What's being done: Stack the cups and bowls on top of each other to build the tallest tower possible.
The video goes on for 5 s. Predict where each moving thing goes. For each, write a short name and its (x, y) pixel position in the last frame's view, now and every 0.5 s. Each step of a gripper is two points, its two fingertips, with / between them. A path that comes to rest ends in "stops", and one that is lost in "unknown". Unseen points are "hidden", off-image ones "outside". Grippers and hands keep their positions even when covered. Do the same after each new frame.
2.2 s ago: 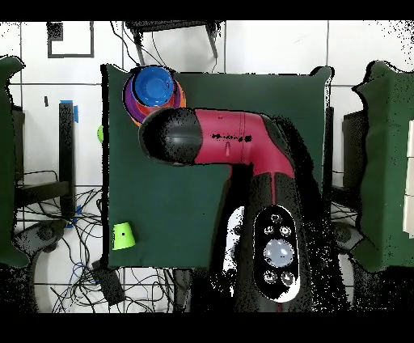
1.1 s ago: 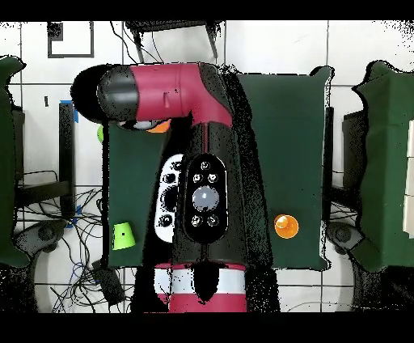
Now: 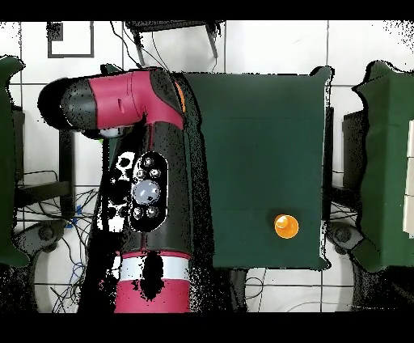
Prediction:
robot gripper: (120, 124)/(138, 122) (113, 124)/(131, 122) (112, 118)/(130, 116) (113, 110)/(131, 109) (114, 104)/(132, 103) (115, 99)/(133, 98) (114, 93)/(132, 92) (116, 89)/(134, 88) (119, 88)/(138, 86) (123, 90)/(141, 89) (125, 95)/(143, 94)

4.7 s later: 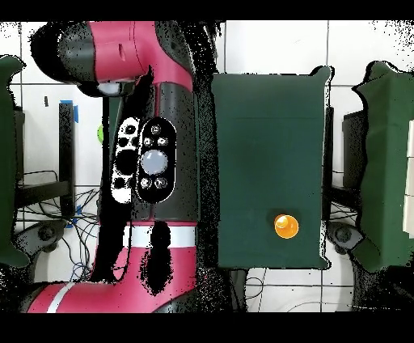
robot gripper: (124, 92)/(142, 91) (125, 97)/(143, 96) (126, 99)/(145, 98) (129, 101)/(148, 99) (132, 102)/(150, 100) (133, 102)/(151, 100) (133, 102)/(151, 101) (131, 103)/(150, 102) (128, 104)/(146, 103) (125, 105)/(143, 104) (122, 106)/(140, 105)

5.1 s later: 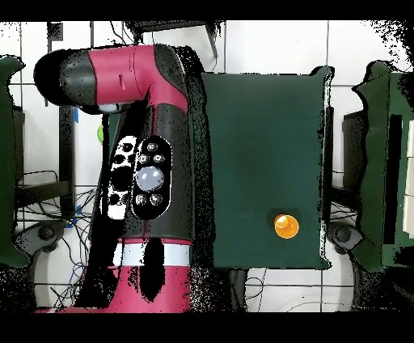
robot gripper: (121, 106)/(139, 105) (117, 107)/(135, 106) (119, 108)/(137, 107) (123, 109)/(141, 108) (125, 109)/(143, 108) (124, 109)/(142, 108) (122, 108)/(140, 107) (118, 107)/(136, 106) (123, 108)/(141, 107) (142, 105)/(161, 104) (153, 103)/(171, 103)

